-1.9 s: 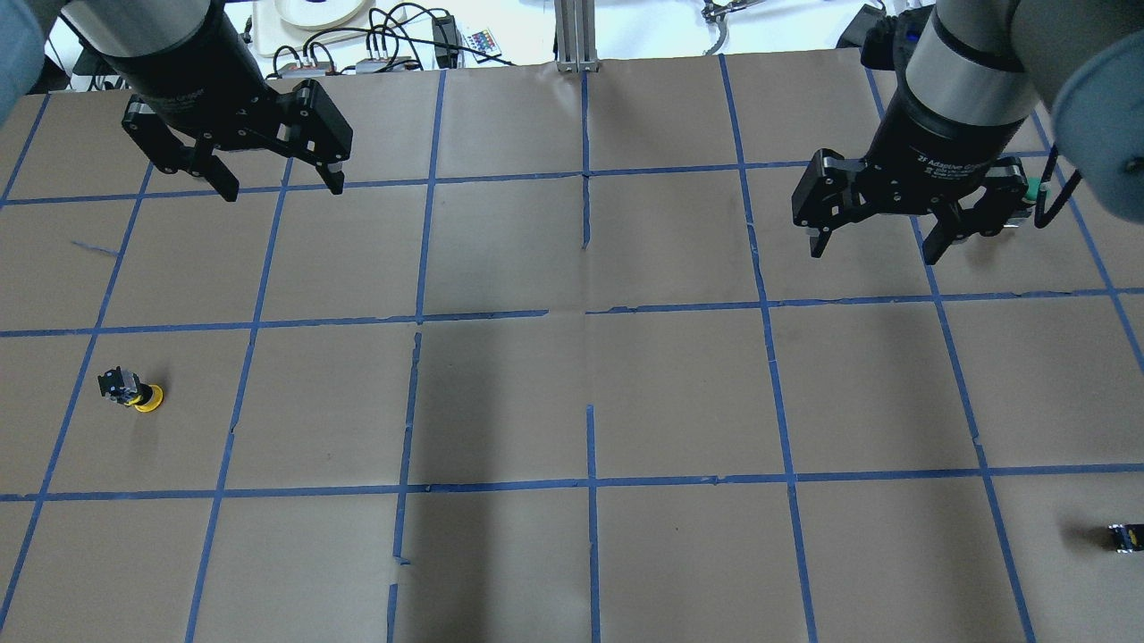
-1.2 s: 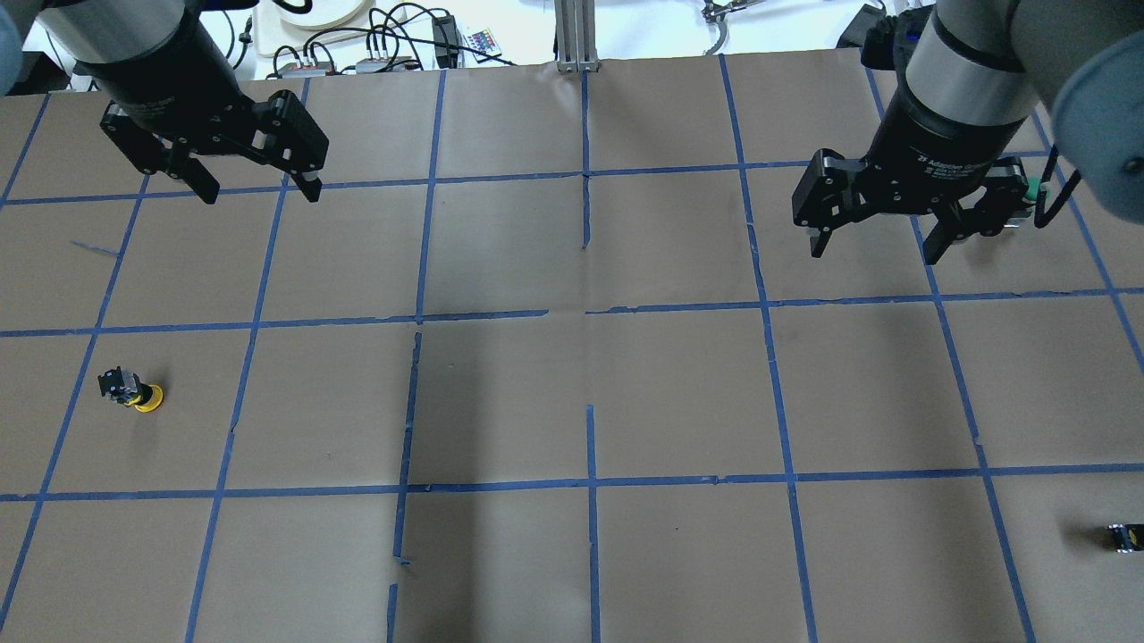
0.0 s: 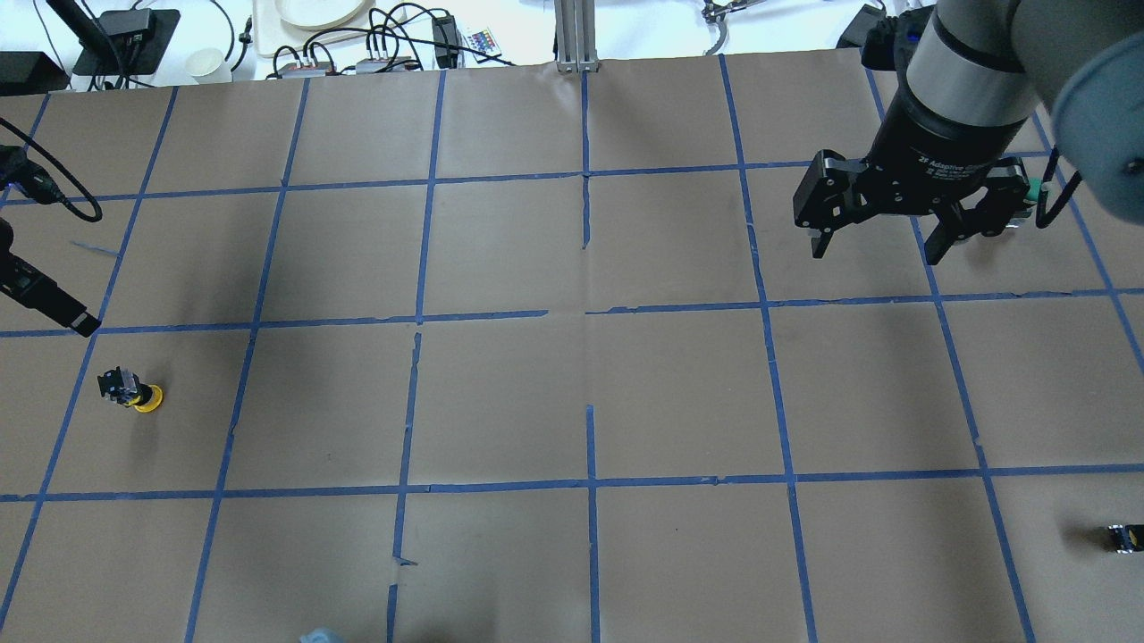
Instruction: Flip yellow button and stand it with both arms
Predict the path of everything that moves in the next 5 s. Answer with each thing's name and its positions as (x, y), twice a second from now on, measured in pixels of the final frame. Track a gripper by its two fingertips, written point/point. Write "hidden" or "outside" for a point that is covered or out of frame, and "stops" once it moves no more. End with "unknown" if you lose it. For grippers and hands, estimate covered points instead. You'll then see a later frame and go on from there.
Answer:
yellow push button: (131, 389) (131, 389) (131, 389) (131, 389) (131, 389) (131, 389) (132, 383) (182, 337) (290, 253) (428, 198) (547, 186)
robot's left gripper: (44, 298)/(93, 327) (52, 341)/(81, 382) (83, 356)/(101, 406) (101, 367)/(118, 418) (104, 366)/(119, 414) (109, 367)/(121, 406) (112, 368)/(119, 391) (148, 318)/(157, 343) (251, 229)/(264, 248) (406, 190)/(421, 192) (519, 199)/(529, 184)
robot's right gripper: (825, 252)/(930, 257) (825, 252)/(929, 257) (825, 252)/(929, 257) (825, 252)/(929, 257) (825, 252)/(929, 257) (820, 249)/(924, 256) (825, 249)/(930, 256) (821, 248)/(923, 254) (785, 224)/(877, 256) (794, 165)/(858, 243) (801, 98)/(843, 198)

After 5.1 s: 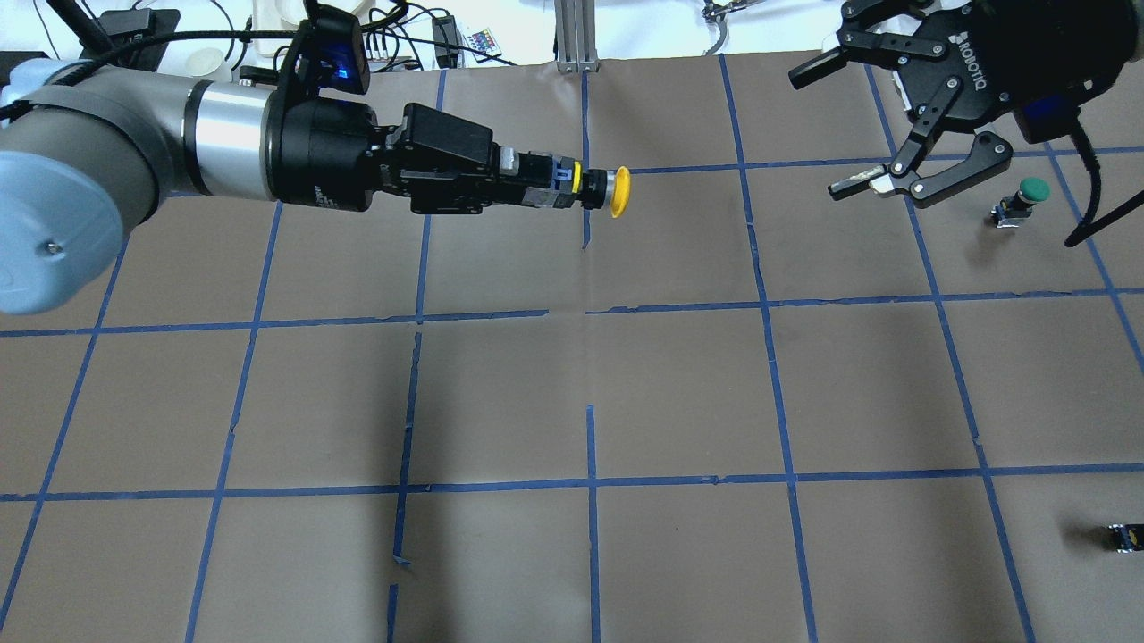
yellow push button: (576, 184) (613, 138) (618, 117) (617, 109) (617, 109) (617, 109) (617, 106) (619, 103) (629, 97) (745, 121) (879, 235)
robot's left gripper: (544, 193)/(553, 175) (589, 151)/(591, 124) (590, 132)/(590, 101) (590, 130)/(589, 97) (590, 130)/(589, 98) (590, 129)/(589, 97) (590, 130)/(589, 97) (591, 134)/(590, 101) (568, 146)/(565, 68) (506, 168)/(535, 111) (418, 190)/(477, 150)
robot's right gripper: (791, 92)/(829, 194) (742, 92)/(776, 195) (708, 74)/(734, 180) (670, 73)/(693, 179) (656, 56)/(672, 160) (654, 57)/(668, 155) (644, 78)/(652, 138) (643, 86)/(649, 130) (656, 77)/(662, 121) (774, 92)/(784, 136) (890, 217)/(921, 254)

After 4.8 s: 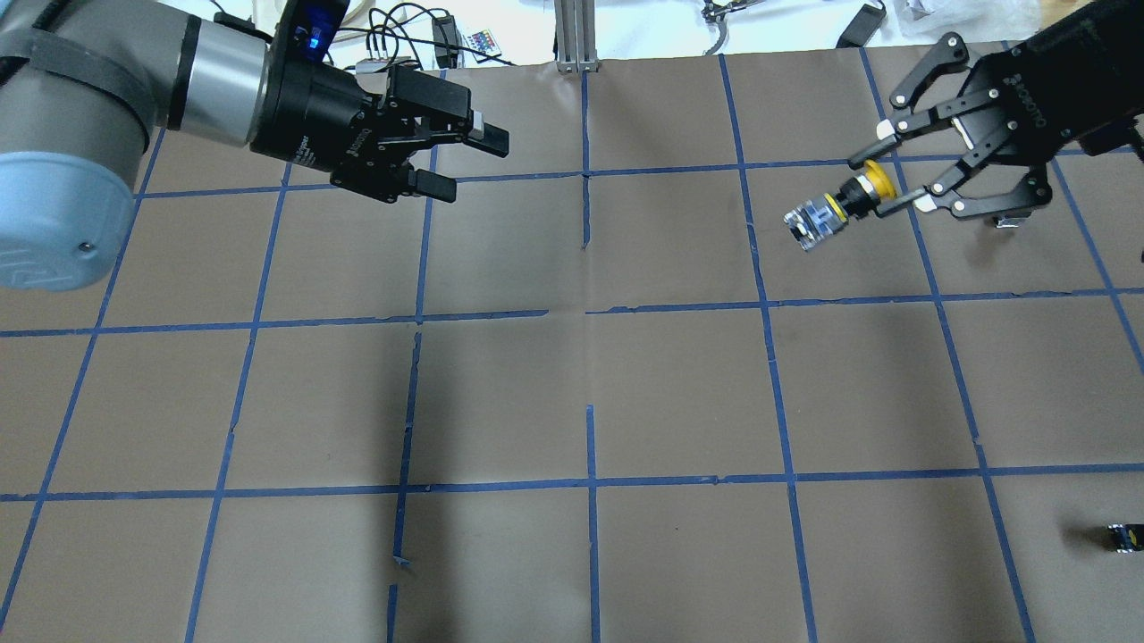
yellow push button: (840, 205) (966, 300) (1053, 292) (1109, 300) (1127, 316) (1104, 315) (1090, 330) (1076, 346) (1065, 359) stops
robot's left gripper: (455, 189)/(504, 147) (305, 192)/(388, 172) (236, 211)/(329, 207) (233, 177)/(327, 174) (242, 181)/(335, 179) (249, 197)/(341, 195) stops
robot's right gripper: (858, 178)/(882, 219) (967, 274)/(1008, 295) (1054, 266)/(1089, 262) (1123, 289)/(1142, 271) outside (1129, 320)/(1128, 292) (1120, 338)/(1116, 310) (1101, 354)/(1095, 328) (1099, 365)/(1090, 325) (1116, 363)/(1106, 307) (1133, 331)/outside

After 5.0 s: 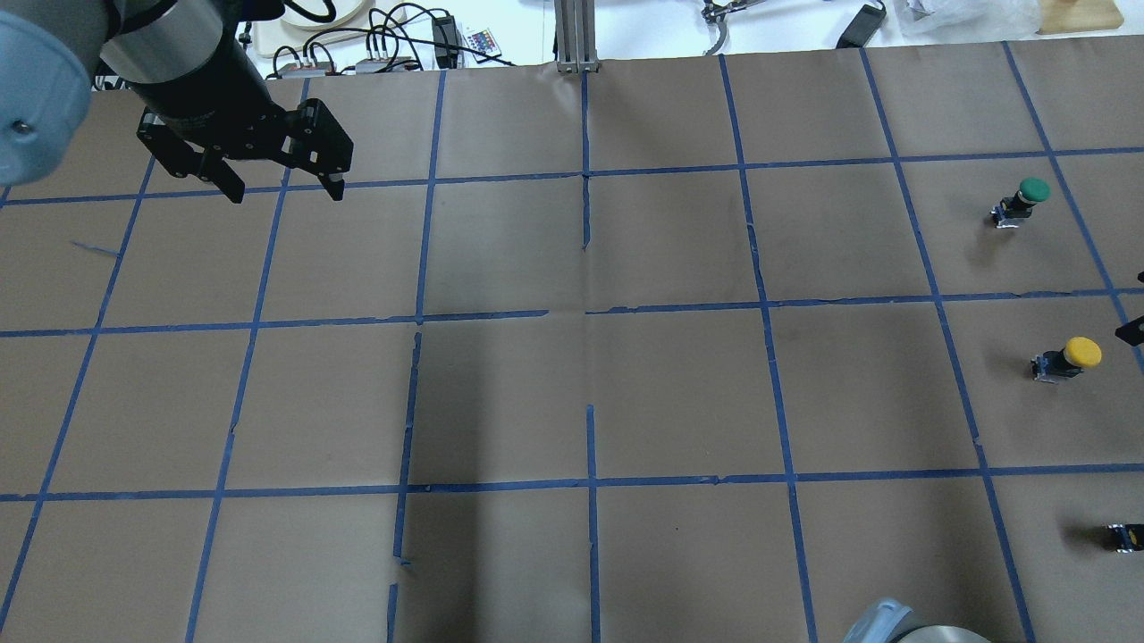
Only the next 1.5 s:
robot's right gripper: (1134, 333)/outside (1008, 296)/(1082, 268) (864, 273)/(971, 276) (813, 300)/(919, 303)

